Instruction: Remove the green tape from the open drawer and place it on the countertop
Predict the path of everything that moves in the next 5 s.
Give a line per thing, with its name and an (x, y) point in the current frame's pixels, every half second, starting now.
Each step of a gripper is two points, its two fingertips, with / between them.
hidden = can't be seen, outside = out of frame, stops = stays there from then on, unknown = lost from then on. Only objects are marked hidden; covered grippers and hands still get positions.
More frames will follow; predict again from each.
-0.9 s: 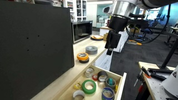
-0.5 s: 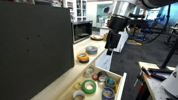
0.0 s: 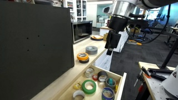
gripper: (106, 48)/(108, 54) (106, 53)/(108, 59) (102, 62)/(103, 71) (101, 69)/(103, 79) (102, 73)/(105, 84) (103, 81)/(107, 92) (99, 85)/(103, 96) (92, 85)/(95, 95) (89, 87)/(92, 97) (87, 90)/(88, 96) (87, 92)/(87, 94)

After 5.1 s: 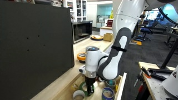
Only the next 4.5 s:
green tape roll: (87, 89) (93, 87) (94, 76) (95, 65) (96, 53) (93, 49) (93, 47) (93, 47) (93, 48) (93, 49)
gripper: (88, 93)/(89, 96) (96, 93)/(97, 95) (98, 85)/(99, 88) (97, 69)/(98, 71) (96, 57)/(96, 58) (92, 51)/(92, 52) (91, 49)/(91, 50) (93, 49)/(92, 50) (93, 50)/(92, 51) (90, 47)/(89, 51)

